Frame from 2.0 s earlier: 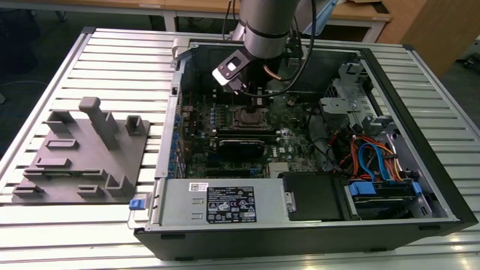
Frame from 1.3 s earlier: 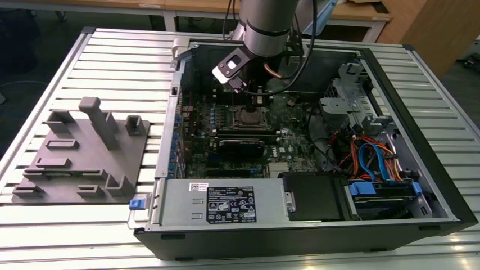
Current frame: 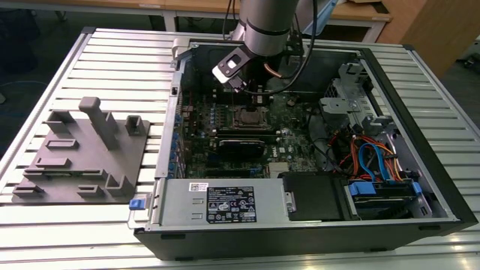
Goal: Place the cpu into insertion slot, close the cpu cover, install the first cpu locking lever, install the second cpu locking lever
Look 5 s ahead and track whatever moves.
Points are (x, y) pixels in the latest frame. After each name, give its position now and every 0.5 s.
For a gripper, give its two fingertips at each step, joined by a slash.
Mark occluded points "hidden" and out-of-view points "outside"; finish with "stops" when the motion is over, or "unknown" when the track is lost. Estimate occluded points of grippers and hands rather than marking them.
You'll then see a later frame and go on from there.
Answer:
gripper: (250, 116)/(250, 116) (250, 113)/(250, 113) (251, 108)/(251, 108) (252, 103)/(252, 103) stops

